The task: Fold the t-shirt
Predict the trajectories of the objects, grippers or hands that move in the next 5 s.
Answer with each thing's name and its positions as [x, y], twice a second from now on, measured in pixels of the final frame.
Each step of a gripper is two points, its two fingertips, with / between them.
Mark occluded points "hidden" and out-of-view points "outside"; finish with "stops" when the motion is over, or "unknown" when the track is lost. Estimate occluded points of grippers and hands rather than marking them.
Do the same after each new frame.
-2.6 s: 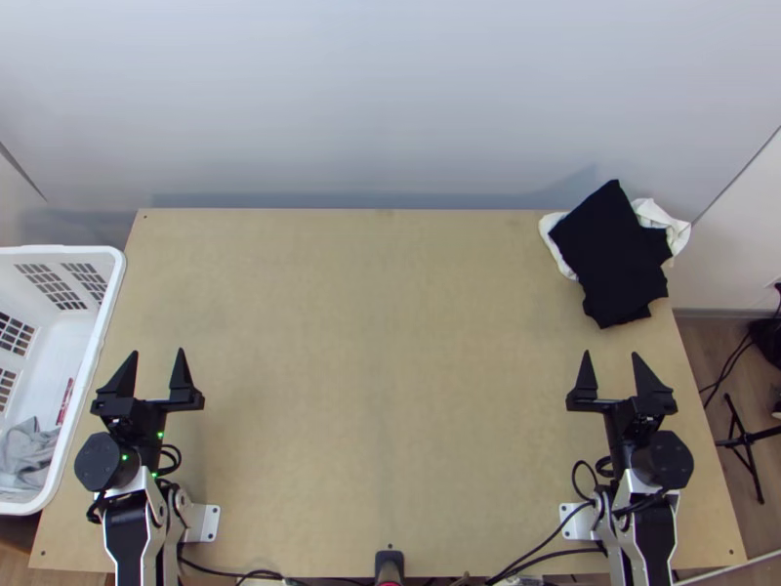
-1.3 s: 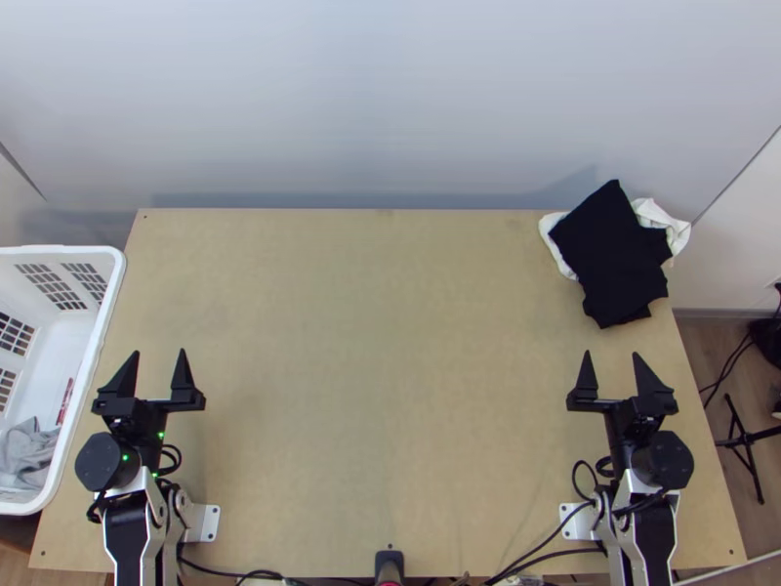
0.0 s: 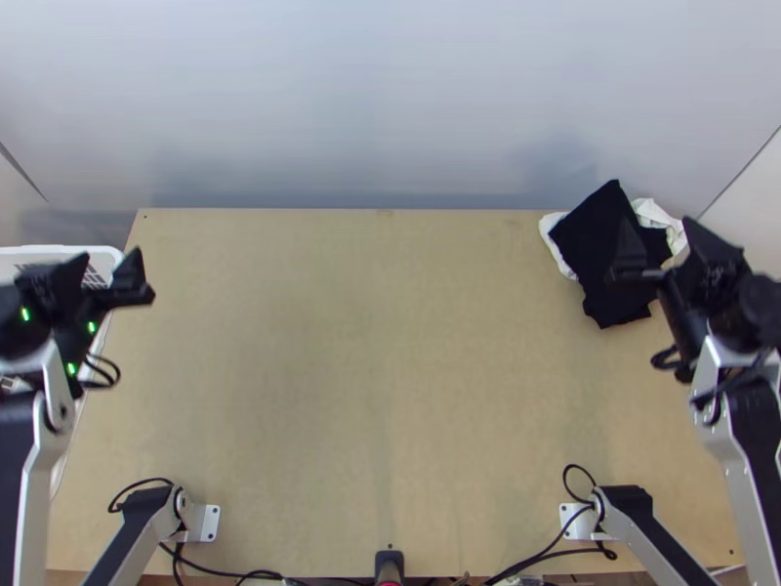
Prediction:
light grey t-shirt: hidden [24, 454] hidden hidden hidden [24, 454] [24, 454] [24, 454] [25, 450] [32, 414] [37, 346]
robot's left gripper: [94, 254]/[148, 250] [117, 187]/[169, 182] [125, 199]/[175, 194] [60, 262]/[108, 251] [10, 312]/[56, 297] outside/[33, 336] [22, 391]/[60, 377] [49, 405]/[84, 391] [91, 401]/[97, 398] [54, 365]/[54, 365] outside
robot's right gripper: [621, 217]/[686, 215] [601, 182]/[661, 179] [552, 185]/[607, 177] [494, 217]/[544, 204] [475, 236]/[523, 221] [465, 248]/[512, 231] [460, 251]/[506, 234] [454, 249]/[499, 231] [450, 248]/[495, 228] stops

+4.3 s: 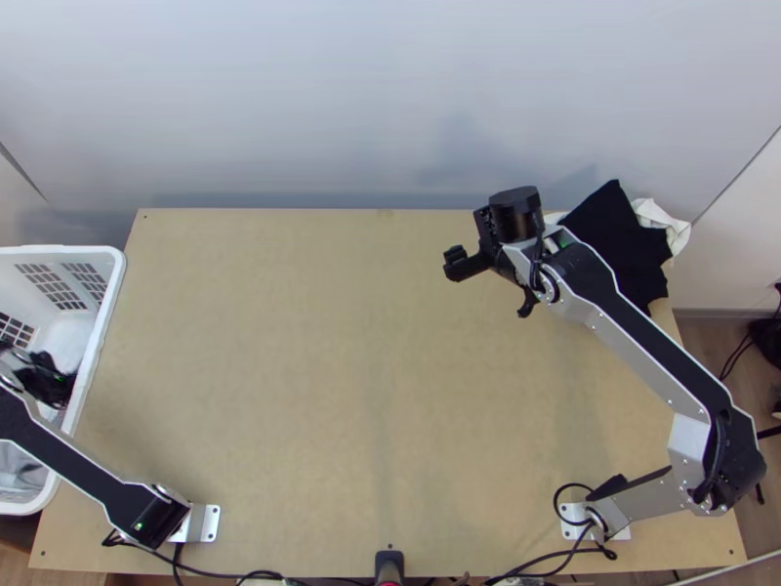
light grey t-shirt: [27, 444] [37, 372] [36, 316] [56, 295] [154, 273] [236, 300] [306, 315] [376, 330] [400, 352] [425, 374] [430, 378]
robot's left gripper: [81, 388]/[81, 388] [2, 321]/[2, 321] outside outside [91, 195]/[91, 195] [236, 226]/[236, 226] [361, 272]/[361, 272] [454, 329]/[454, 329] [508, 389]/[508, 389] [475, 444]/[493, 480] [475, 418]/[501, 462]
robot's right gripper: [451, 247]/[496, 228] [449, 246]/[494, 226] [450, 241]/[496, 222] [455, 242]/[502, 223] [484, 243]/[534, 229] [511, 255]/[562, 244] [538, 271]/[590, 266] [585, 253]/[635, 263] [593, 248]/[640, 262] [588, 252]/[634, 266] [566, 265]/[611, 273]

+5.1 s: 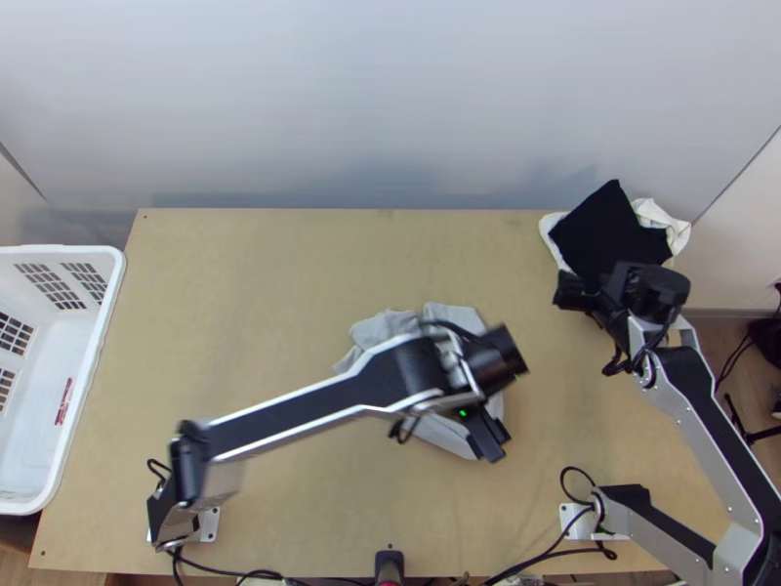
light grey t-shirt: [430, 378] [430, 378] [430, 378] [430, 378] [430, 378] [430, 378] [428, 363] [390, 269] [405, 247] [419, 226] [427, 224]
robot's left gripper: [472, 401]/[499, 444] [388, 317]/[423, 353] [317, 302]/[356, 329] [275, 311]/[315, 332] [252, 316]/[293, 335] [244, 317]/[286, 334] [253, 329]/[294, 347] [289, 350]/[324, 376] [333, 353]/[368, 380] [399, 344]/[433, 369] [421, 335]/[453, 356]
robot's right gripper: [559, 268]/[605, 273] [494, 285]/[536, 276] [425, 310]/[462, 289] [400, 336]/[431, 311] [396, 342]/[423, 318] [407, 323]/[409, 322] [402, 247]/[403, 247] [411, 112]/[412, 112] [443, 37]/[444, 37] [458, 42]/[459, 41] [471, 49]/[473, 48]

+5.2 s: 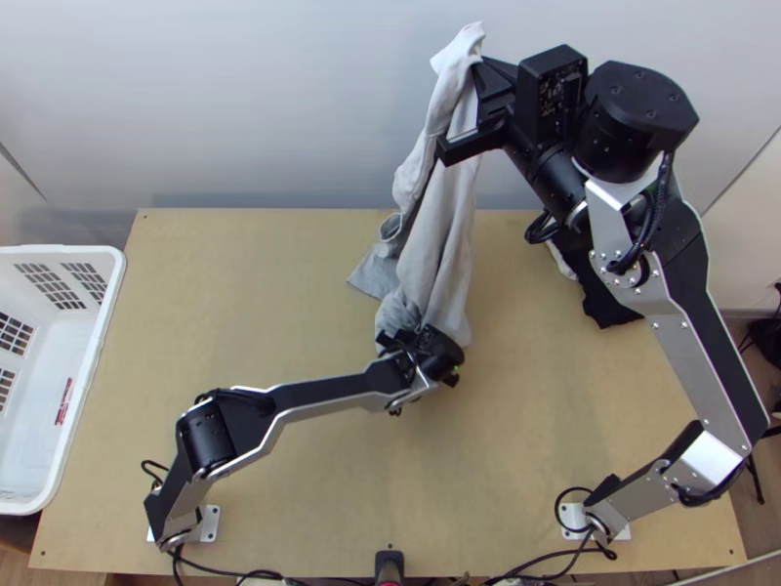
light grey t-shirt: [430, 225] [441, 217] [405, 211] [371, 205] [402, 228] [461, 271] [561, 276] [527, 278] stops
robot's left gripper: [420, 337]/[440, 350] [414, 312]/[415, 313] [300, 234]/[301, 235] [177, 185]/[178, 184] [182, 227]/[183, 228] [225, 263]/[249, 281] [277, 324]/[305, 348] [333, 357]/[359, 390] [419, 365]/[448, 404] [483, 394]/[515, 432] [501, 415]/[535, 448]
robot's right gripper: [473, 53]/[474, 52] [488, 61]/[489, 61] [524, 72]/[526, 71] [559, 92]/[560, 92] [636, 85]/[637, 84] [660, 85]/[661, 85] [587, 104]/[589, 104] [552, 121]/[553, 121] [558, 113]/[559, 113] [568, 107]/[569, 106] [569, 107]/[570, 106]

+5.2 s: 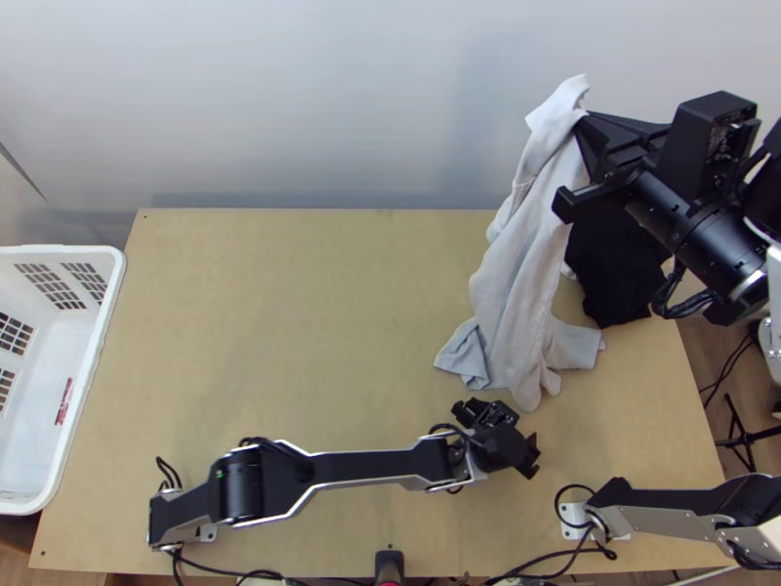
light grey t-shirt: [525, 277] [530, 268] [535, 258] [521, 250] [430, 249] [401, 240] [372, 231] [369, 284] [366, 338] [372, 337] [364, 367]
robot's left gripper: [506, 415]/[540, 445] [515, 398]/[551, 421] [527, 404]/[527, 404] [445, 327]/[445, 327] [302, 206]/[302, 206] [150, 129]/[150, 129] [96, 135]/[96, 135] outside outside [46, 259]/[46, 259] [182, 299]/[182, 299]
robot's right gripper: [571, 106]/[572, 106] [575, 107]/[576, 107] [577, 106]/[578, 105] [610, 91]/[611, 91] [646, 62]/[648, 62] [700, 55]/[702, 55] [719, 72]/[720, 72] outside outside [770, 210]/[772, 210] [570, 259]/[571, 259]

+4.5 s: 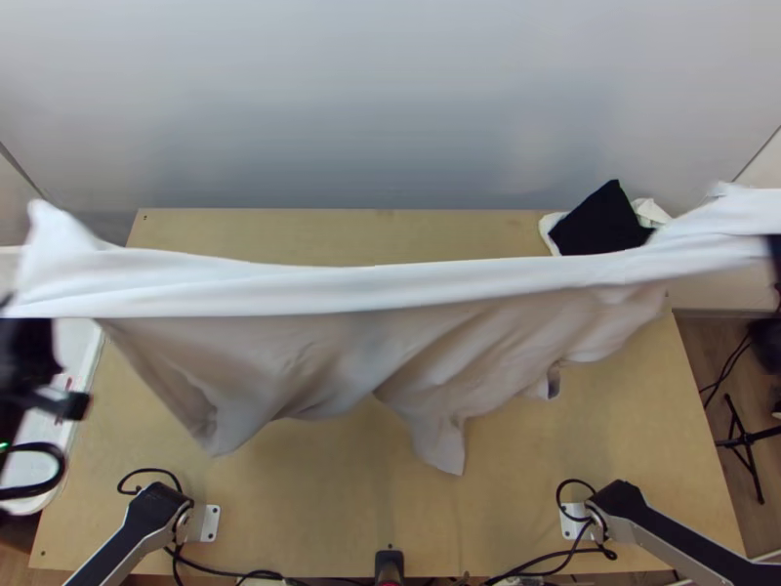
light grey t-shirt: [372, 337] [364, 367] [355, 342] [351, 305] [358, 303] stops
robot's left gripper: [46, 259]/[46, 259] [182, 299]/[182, 299] [196, 248]/[196, 248] [193, 198]/[193, 198] [178, 194]/[211, 190] [151, 247]/[199, 248] [166, 328]/[209, 344] [174, 354]/[212, 368] [192, 359]/[227, 366] [211, 365]/[244, 371] [229, 364]/[230, 364]
robot's right gripper: [770, 210]/[772, 210] [570, 259]/[571, 259] [506, 231]/[506, 231] [505, 179]/[505, 179] [488, 167]/[518, 164] [475, 216]/[523, 207] [478, 323]/[522, 307] [483, 374]/[522, 355] [484, 393]/[522, 372] [487, 396]/[523, 374] [489, 399]/[525, 376]

